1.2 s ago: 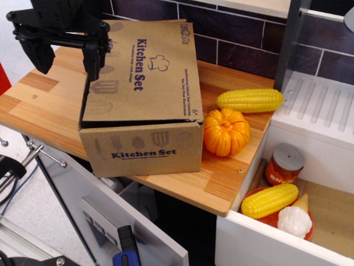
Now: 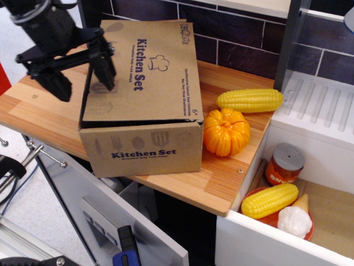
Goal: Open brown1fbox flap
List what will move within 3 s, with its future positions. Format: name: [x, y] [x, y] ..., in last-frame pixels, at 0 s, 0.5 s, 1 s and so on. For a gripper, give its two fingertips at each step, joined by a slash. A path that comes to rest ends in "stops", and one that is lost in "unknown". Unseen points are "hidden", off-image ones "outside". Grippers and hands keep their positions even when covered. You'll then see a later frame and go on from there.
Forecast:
brown cardboard box with flap: [143, 99] [143, 99] [144, 98] [153, 94] [158, 94] [160, 97] [160, 99]
orange toy pumpkin: [226, 132] [226, 132] [227, 132] [235, 131] [240, 130] [245, 130] [247, 129]
black robot gripper: [66, 101]/[111, 90] [86, 101]/[128, 88] [88, 94]/[133, 80] [102, 56]/[154, 50] [125, 25]/[182, 28] [159, 30]/[208, 15] [179, 33]/[223, 7]

